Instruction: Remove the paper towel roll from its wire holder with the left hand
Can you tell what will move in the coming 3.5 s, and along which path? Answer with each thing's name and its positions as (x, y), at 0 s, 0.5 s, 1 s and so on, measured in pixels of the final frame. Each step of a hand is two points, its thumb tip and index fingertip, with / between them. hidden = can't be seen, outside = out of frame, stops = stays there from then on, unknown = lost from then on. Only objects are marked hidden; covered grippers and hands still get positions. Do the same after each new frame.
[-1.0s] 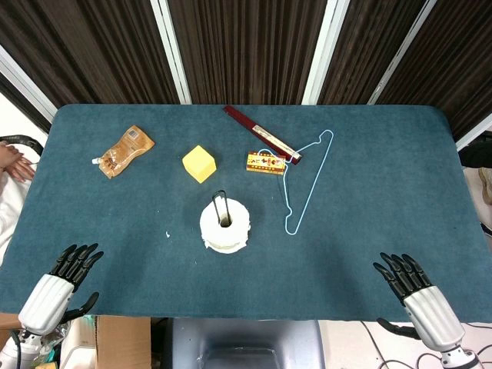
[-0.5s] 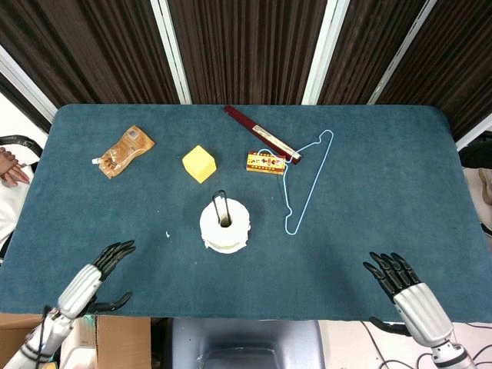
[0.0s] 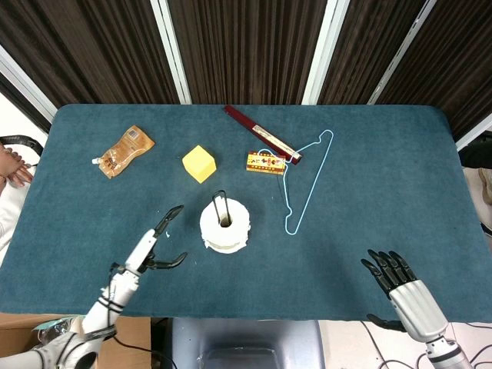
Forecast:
white paper towel roll: (225, 225) (226, 224) (224, 220) (213, 199) (161, 161) (115, 172) (137, 209) (151, 219)
left hand: (186, 254)/(182, 207) (218, 244)/(212, 201) (220, 237)/(212, 197) (209, 221)/(197, 176) (156, 194)/(131, 136) (113, 199)/(87, 152) (136, 230)/(119, 190) (152, 238)/(137, 198)
right hand: (367, 316)/(362, 260) (368, 315)/(362, 259) (373, 315)/(370, 258) (377, 314)/(375, 258) (377, 316)/(374, 259) stops

